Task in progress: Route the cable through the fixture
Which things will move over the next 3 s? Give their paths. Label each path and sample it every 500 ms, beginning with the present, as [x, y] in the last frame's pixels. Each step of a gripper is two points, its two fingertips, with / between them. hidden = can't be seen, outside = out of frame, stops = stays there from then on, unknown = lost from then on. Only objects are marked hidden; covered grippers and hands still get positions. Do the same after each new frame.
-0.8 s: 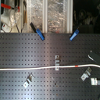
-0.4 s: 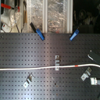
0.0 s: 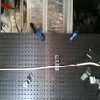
white cable with red band: [50, 67] [50, 66] [48, 67] [47, 66] [46, 67] [47, 68] [43, 71]
robot's right gripper: outside [95, 69]/[95, 68] [90, 70]/[90, 69] [86, 67]/[87, 66] [85, 64]/[86, 63] [82, 57]/[83, 56] [80, 57]/[80, 56]

